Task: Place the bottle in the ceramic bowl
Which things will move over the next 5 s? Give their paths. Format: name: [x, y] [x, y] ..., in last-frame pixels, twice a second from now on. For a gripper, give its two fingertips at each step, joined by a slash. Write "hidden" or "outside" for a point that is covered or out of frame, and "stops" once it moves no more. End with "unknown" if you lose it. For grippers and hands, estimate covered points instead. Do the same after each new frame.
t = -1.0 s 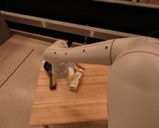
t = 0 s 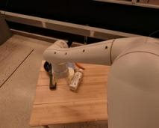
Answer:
white patterned bottle: [76, 80] [76, 80] [76, 80] [76, 80] [76, 80] [76, 80] [76, 80] [76, 80] [76, 80] [75, 79] [73, 76]
robot's right gripper: [56, 85]/[71, 83] [56, 85]/[71, 83] [56, 85]/[71, 83] [56, 79]/[72, 79] [60, 74]/[75, 75] [64, 80]/[78, 81] [66, 84]/[79, 85] [66, 83]/[79, 84] [69, 84]/[79, 85] [73, 84]/[75, 84] [74, 81]/[75, 81]

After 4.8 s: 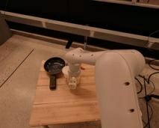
white patterned bottle: [74, 78] [72, 72] [70, 66] [70, 66] [67, 62] [65, 60] [63, 59] [61, 59] [57, 60] [54, 61] [54, 63]
robot's right gripper: [73, 83]/[74, 83] [74, 77]/[75, 77] [70, 70]/[71, 70] [70, 70]/[71, 70] [66, 66]/[67, 66] [61, 64]/[62, 64] [62, 62]/[63, 62] [61, 62]/[62, 62] [57, 61]/[58, 61] [55, 65]/[55, 64] [53, 69]/[60, 66]

